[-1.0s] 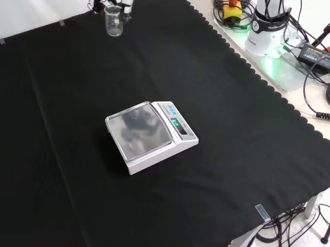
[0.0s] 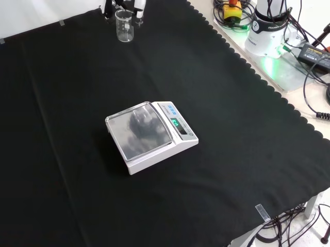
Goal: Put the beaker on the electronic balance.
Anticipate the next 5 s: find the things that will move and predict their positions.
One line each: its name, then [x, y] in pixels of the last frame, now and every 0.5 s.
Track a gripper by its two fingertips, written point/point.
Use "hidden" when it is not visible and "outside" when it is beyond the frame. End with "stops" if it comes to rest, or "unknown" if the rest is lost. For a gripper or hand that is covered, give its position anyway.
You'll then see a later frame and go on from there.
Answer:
clear glass beaker: [124, 26] [125, 43] [121, 66] [118, 94] [125, 112] [132, 111] [136, 111] [136, 114] [136, 117] [136, 119] [137, 120]
black and white robot gripper: [110, 21]/[138, 24] [110, 38]/[139, 40] [104, 62]/[136, 63] [102, 93]/[133, 93] [110, 115]/[138, 112] [118, 114]/[144, 111] [123, 114]/[148, 111] [123, 117]/[148, 114] [123, 120]/[148, 117] [124, 123]/[148, 121] [125, 126]/[149, 125]

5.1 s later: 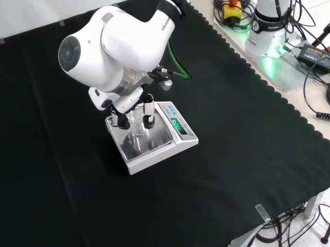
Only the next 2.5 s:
black and white robot gripper: [125, 127]/[149, 126] [124, 126]/[147, 126] [124, 127]/[148, 127] [123, 132]/[149, 132] [120, 136]/[155, 141] [115, 123]/[151, 130]

